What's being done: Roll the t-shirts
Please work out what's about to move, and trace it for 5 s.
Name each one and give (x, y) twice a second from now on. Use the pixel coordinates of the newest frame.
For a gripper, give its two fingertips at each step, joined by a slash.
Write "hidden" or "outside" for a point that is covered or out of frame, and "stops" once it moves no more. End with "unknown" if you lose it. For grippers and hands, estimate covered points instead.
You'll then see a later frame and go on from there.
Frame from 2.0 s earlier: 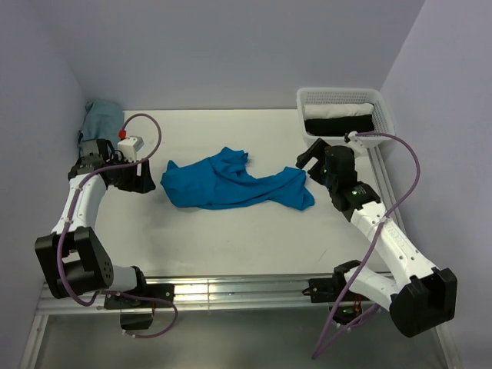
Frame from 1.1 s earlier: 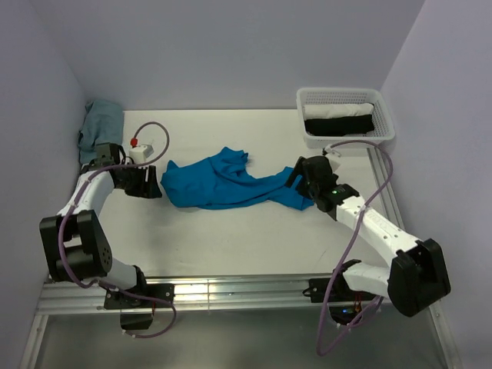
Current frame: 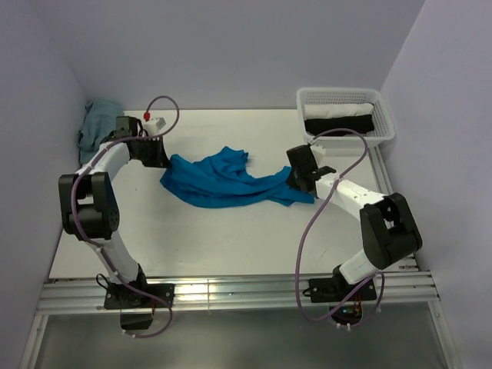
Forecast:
bright blue t-shirt: (229, 182) (226, 176) (226, 176) (226, 176) (226, 176) (226, 176) (226, 176) (227, 175) (217, 162) (233, 167) (228, 123)
robot's left gripper: (171, 166)/(171, 166) (165, 159)/(173, 159) (147, 167)/(156, 169) (155, 174)/(164, 177) (161, 174)/(165, 176) (163, 179)/(163, 179) (160, 177)/(160, 177) (152, 173)/(152, 173) (111, 132)/(111, 132) (104, 94)/(104, 94) (127, 93)/(127, 93)
robot's right gripper: (294, 182)/(294, 182) (297, 177)/(297, 177) (297, 177)/(297, 177) (298, 176)/(298, 177) (299, 175)/(302, 177) (299, 172)/(311, 179) (298, 174)/(308, 181) (301, 172)/(301, 172) (347, 121)/(347, 121) (344, 105)/(344, 105) (295, 70)/(295, 70)

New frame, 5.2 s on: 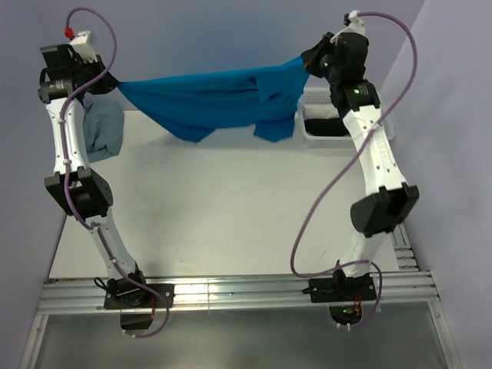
bright blue t-shirt: (224, 100) (225, 131) (225, 162) (223, 174) (226, 174) (235, 175) stops
robot's left gripper: (118, 83)/(118, 83) (126, 166)/(126, 166) (138, 223)/(138, 223) (136, 213)/(136, 213) (133, 210)/(133, 210) (118, 170)/(129, 175) (158, 129)/(168, 131) (171, 127)/(180, 127) (176, 135)/(184, 132) (179, 137)/(184, 134) (174, 132)/(174, 132)
robot's right gripper: (304, 54)/(304, 54) (308, 147)/(308, 147) (306, 202)/(306, 202) (306, 199)/(306, 199) (306, 198)/(306, 198) (326, 197)/(326, 197) (325, 192)/(336, 201) (311, 185)/(322, 193) stops

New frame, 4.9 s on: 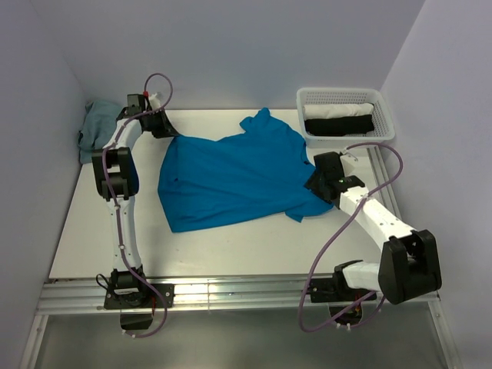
bright blue t-shirt: (239, 175) (229, 168) (229, 168) (229, 168) (229, 168) (232, 168) (228, 163) (205, 146) (189, 122) (204, 127) (212, 114)
robot's left gripper: (178, 134)/(178, 134) (163, 125)/(163, 125) (165, 127)/(165, 127) (165, 128)/(165, 128) (165, 127)/(165, 127) (165, 127)/(165, 127) (159, 126)/(159, 126) (100, 63)/(100, 63) (66, 25)/(66, 25) (92, 57)/(92, 57) (139, 53)/(139, 53)
robot's right gripper: (311, 186)/(323, 194) (248, 180)/(262, 183) (178, 204)/(192, 204) (169, 217)/(181, 216) (169, 228)/(179, 226) (175, 228)/(175, 228) (215, 224)/(215, 224) (262, 167)/(262, 167) (363, 83)/(363, 83) (302, 95)/(302, 95) (287, 46)/(287, 46)

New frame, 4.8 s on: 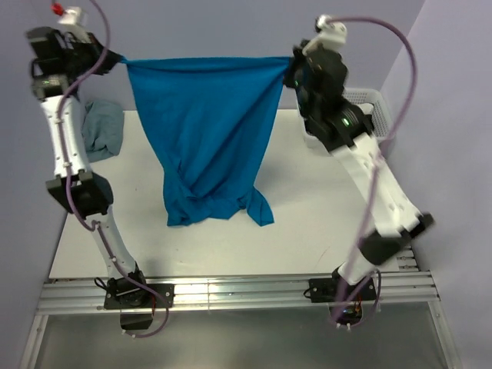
bright blue t-shirt: (208, 131) (217, 94) (229, 142) (191, 169) stops
robot's left gripper: (121, 56)/(121, 56) (110, 23)/(110, 23) (130, 101)/(130, 101) (101, 159)/(101, 159) (90, 136)/(114, 138) (133, 162)/(145, 172) (155, 179)/(160, 191) (165, 180)/(169, 194) (169, 182)/(173, 195) (170, 183)/(173, 192) (171, 186)/(173, 191)
robot's right gripper: (292, 59)/(292, 59) (313, 44)/(313, 44) (301, 165)/(301, 165) (189, 233)/(189, 233) (166, 205)/(166, 205) (168, 190)/(168, 190) (170, 182)/(170, 182) stops

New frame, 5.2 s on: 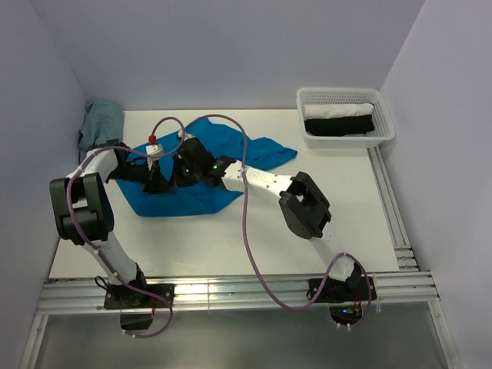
bright blue t-shirt: (189, 168) (189, 169) (192, 168) (191, 166) (189, 162) (192, 161) (191, 163) (187, 169) (190, 172) (191, 172) (184, 158)
robot's left gripper: (173, 189)/(174, 190) (174, 190)/(174, 190) (165, 178)/(165, 178) (160, 174)/(160, 174) (147, 166)/(147, 166) (146, 170)/(146, 170) (142, 170)/(142, 170) (119, 182)/(119, 182) (107, 188)/(107, 188) (105, 185)/(105, 185) (90, 139)/(90, 139)
robot's right gripper: (170, 184)/(170, 184) (192, 184)/(207, 184) (263, 146)/(277, 151) (278, 160)/(281, 161) (282, 172)/(287, 174) (262, 153)/(274, 158) (279, 178)/(279, 178) (240, 212)/(240, 212) (263, 175)/(272, 180) (258, 179)/(268, 184) (271, 160)/(271, 160)

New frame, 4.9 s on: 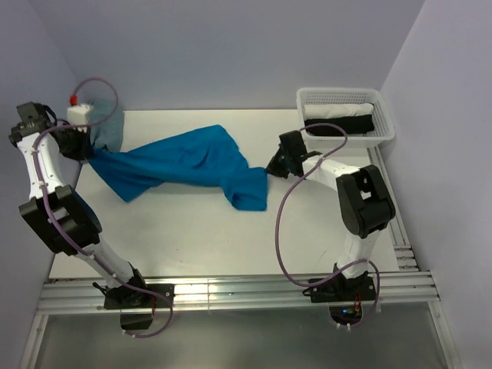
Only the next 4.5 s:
bright blue t-shirt: (186, 167) (181, 116) (212, 122) (225, 131) (226, 108) (220, 168) (217, 172) stops
robot's left gripper: (94, 154)/(94, 154) (76, 83)/(76, 83) (55, 46)/(55, 46) (122, 76)/(122, 76) (109, 83)/(109, 83) (136, 209)/(136, 209) (134, 210)/(134, 210) (134, 207)/(134, 207) stops
robot's right gripper: (267, 170)/(267, 170) (307, 78)/(307, 78) (332, 67)/(332, 67) (299, 44)/(299, 44) (316, 77)/(316, 77) (297, 188)/(297, 188) (292, 184)/(297, 187) (295, 200)/(306, 209) (288, 211)/(297, 217) (295, 218)/(302, 223)

